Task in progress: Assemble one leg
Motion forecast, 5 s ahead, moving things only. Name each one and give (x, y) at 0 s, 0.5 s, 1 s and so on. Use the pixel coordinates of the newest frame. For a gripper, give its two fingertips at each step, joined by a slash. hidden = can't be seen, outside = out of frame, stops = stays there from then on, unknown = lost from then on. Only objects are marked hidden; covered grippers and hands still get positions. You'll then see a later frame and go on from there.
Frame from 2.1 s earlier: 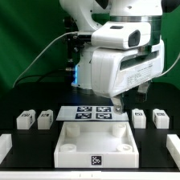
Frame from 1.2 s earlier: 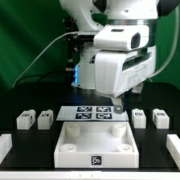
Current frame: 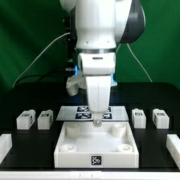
white square tabletop: (96, 145) (96, 145) (95, 146) (94, 147) (100, 150) (138, 157) stops
gripper: (97, 125)/(95, 116) (94, 138)/(95, 127) (93, 133)/(94, 131) (93, 133)/(93, 132) (98, 134)/(98, 133) (129, 142)/(129, 141) (128, 142)/(128, 140) (129, 148)/(127, 135) (129, 149)/(126, 135) (130, 135)/(131, 123) (152, 116)/(171, 108)

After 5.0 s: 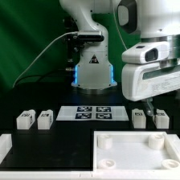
white table leg with tags: (161, 119) (161, 119) (161, 119) (161, 119) (161, 119) (161, 119) (162, 119) (165, 114) (164, 103) (164, 93) (159, 93)
gripper: (152, 116)/(171, 108) (158, 114)/outside (157, 116)/outside (153, 112)/(178, 111) (155, 116)/outside (154, 119)/(178, 118) (159, 119)/(173, 119) (161, 119)/(171, 119) (161, 113)/(173, 112) (159, 92)/(171, 90) (157, 91)/(170, 88)

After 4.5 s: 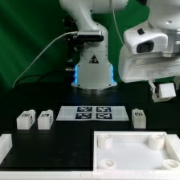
white table leg with tags: (164, 93) (159, 93) (154, 94) (164, 112) (171, 128) (172, 141) (172, 144) (171, 145) (170, 145) stops
gripper: (159, 92)/(171, 90) (157, 91)/(170, 88) (145, 86)/(161, 85) (148, 104)/(163, 102) (167, 121)/outside (164, 134)/outside (164, 138)/outside (164, 138)/outside (155, 140)/outside (156, 146)/outside (158, 132)/outside

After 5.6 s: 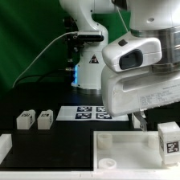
white square tabletop: (138, 157) (138, 157) (138, 157) (138, 157) (138, 157) (138, 157) (138, 157) (138, 157) (137, 156) (135, 155) (134, 154)
white table leg with tags: (170, 145) (170, 145) (169, 145) (169, 144) (168, 144) (169, 144) (169, 144) (170, 143) (171, 142) stops
gripper: (152, 129)/outside (149, 145)/outside (160, 143)/(175, 140) (163, 142)/(178, 142) (168, 139)/outside (177, 140)/outside (174, 139)/outside (147, 133)/(172, 141) (130, 128)/(155, 138) (130, 125)/(156, 135) (136, 119)/(166, 128)

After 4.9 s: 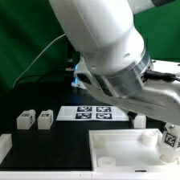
white square tabletop: (134, 154) (134, 154) (134, 154) (134, 154) (134, 154) (135, 154) (135, 154) (136, 153) (138, 155) stops
white table leg with tags: (172, 141) (172, 141) (173, 141) (175, 141) (175, 140) (173, 140) (170, 139) (171, 139) (173, 143) (172, 144) (169, 144)
gripper: (136, 119)/(167, 128) (136, 119)/(167, 128) (146, 124)/(178, 131) (168, 125)/outside (163, 132)/outside (166, 134)/outside (168, 135)/outside (170, 135)/outside (177, 139)/outside (178, 138)/outside (165, 133)/outside

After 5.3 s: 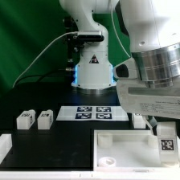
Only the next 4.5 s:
white table leg with tags: (168, 144) (169, 144) (172, 145) (173, 146) (174, 147) (174, 147) (174, 147) (173, 147) stops
gripper: (161, 136)/outside (160, 137)/outside (166, 136)/outside (169, 136)/(178, 141) outside (170, 132)/outside (161, 137)/outside (171, 139)/outside (163, 140)/(178, 144) (165, 138)/(173, 142)

